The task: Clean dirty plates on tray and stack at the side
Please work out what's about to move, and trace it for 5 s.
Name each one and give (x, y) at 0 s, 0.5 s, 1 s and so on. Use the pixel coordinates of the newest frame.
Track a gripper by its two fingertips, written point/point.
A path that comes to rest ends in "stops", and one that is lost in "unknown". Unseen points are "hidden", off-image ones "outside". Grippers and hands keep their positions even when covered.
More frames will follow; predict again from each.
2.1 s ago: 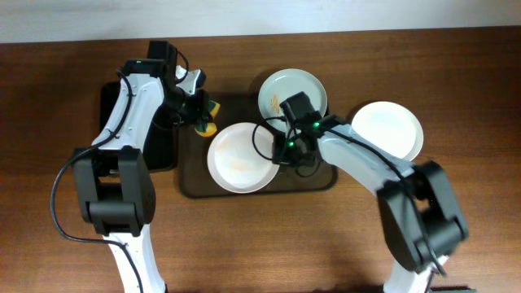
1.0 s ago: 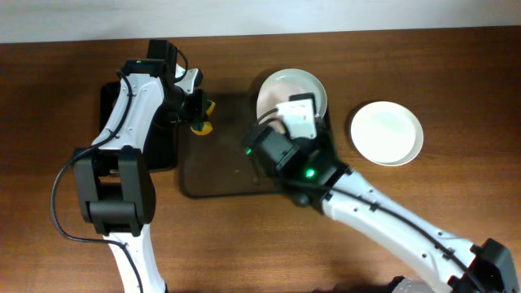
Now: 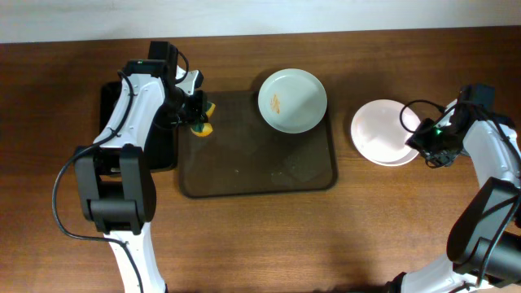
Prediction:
yellow and green sponge: (204, 119) (204, 119) (204, 120) (204, 120) (204, 120) (204, 120) (211, 124) (224, 134) (235, 136) (244, 134) (226, 136)
pale blue-green plate: (292, 101) (292, 101) (285, 107) (269, 120) (249, 138) (242, 139) (234, 137) (237, 134) (239, 133) (239, 133) (242, 135)
robot's left gripper: (206, 119)/(206, 119) (206, 119)/(206, 119) (206, 121)/(206, 121) (206, 121)/(206, 121) (206, 120)/(206, 120) (207, 121)/(207, 121) (220, 121)/(220, 121) (232, 114)/(232, 114) (219, 122)/(219, 122) (248, 140)/(248, 140) (220, 128)/(220, 128)
robot's right gripper: (406, 138)/(419, 148) (318, 119)/(327, 122) (307, 120)/(314, 123) (289, 143)/(292, 144) (280, 127)/(301, 124) (271, 134)/(271, 134) (271, 136)/(271, 136) (271, 135)/(271, 135) (271, 135)/(271, 135) (270, 136)/(270, 136) (273, 132)/(274, 132)

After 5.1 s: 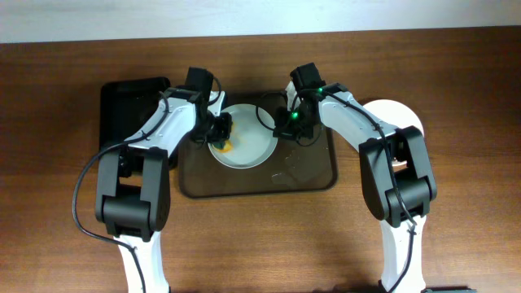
yellow and green sponge: (223, 137) (242, 135) (232, 144) (221, 139) (226, 142) (232, 133) (230, 140) (223, 145) (227, 152) (221, 136) (219, 123)
robot's left gripper: (224, 133)/(224, 133) (235, 121)/(235, 121) (250, 153)/(250, 153) (211, 137)/(211, 137) (237, 148)/(237, 148) (225, 146)/(225, 146) (234, 125)/(234, 125) (224, 153)/(224, 153) (237, 162)/(237, 162) (211, 133)/(211, 133) (225, 123)/(225, 123)

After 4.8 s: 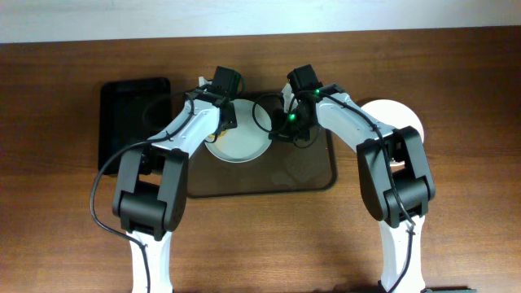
yellow and green sponge: (218, 127) (219, 116) (196, 107) (196, 107) (194, 107) (194, 107) (194, 107) (194, 107) (180, 114) (154, 130) (153, 129)
pale blue-green plate: (238, 130) (239, 138) (234, 135) (279, 113) (296, 95) (333, 86) (381, 103) (390, 124) (387, 130) stops
robot's left gripper: (214, 120)/(214, 120) (224, 119)/(224, 119) (198, 106)/(198, 106) (197, 106)/(197, 106) (196, 106)/(196, 106) (195, 106)/(195, 106) (195, 106)/(195, 106) (195, 106)/(195, 106) (180, 114)/(180, 114) (135, 126)/(150, 120) (105, 114)/(146, 99)
robot's right gripper: (271, 134)/(271, 134) (273, 135)/(273, 135) (262, 132)/(266, 132) (307, 106)/(307, 106) (315, 97)/(315, 96) (323, 100)/(324, 100) (440, 122)/(440, 122) (425, 132)/(425, 132) (390, 115)/(411, 126) (340, 105)/(366, 110) (354, 97)/(390, 100)

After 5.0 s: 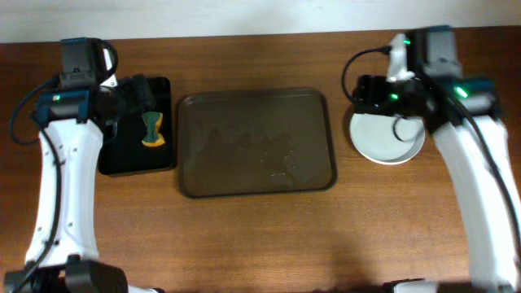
robot's left gripper: (105, 114)/(146, 99) (104, 114)/(145, 99) (104, 115)/(145, 99) (104, 115)/(145, 99) (104, 115)/(145, 99) (79, 129)/(125, 110) (110, 190)/(150, 176) (115, 196)/(154, 183) stops
robot's right gripper: (354, 97)/(390, 100) (385, 113)/(437, 116) (379, 143)/(427, 141) (365, 173)/(407, 169) (359, 177)/(399, 173) stops

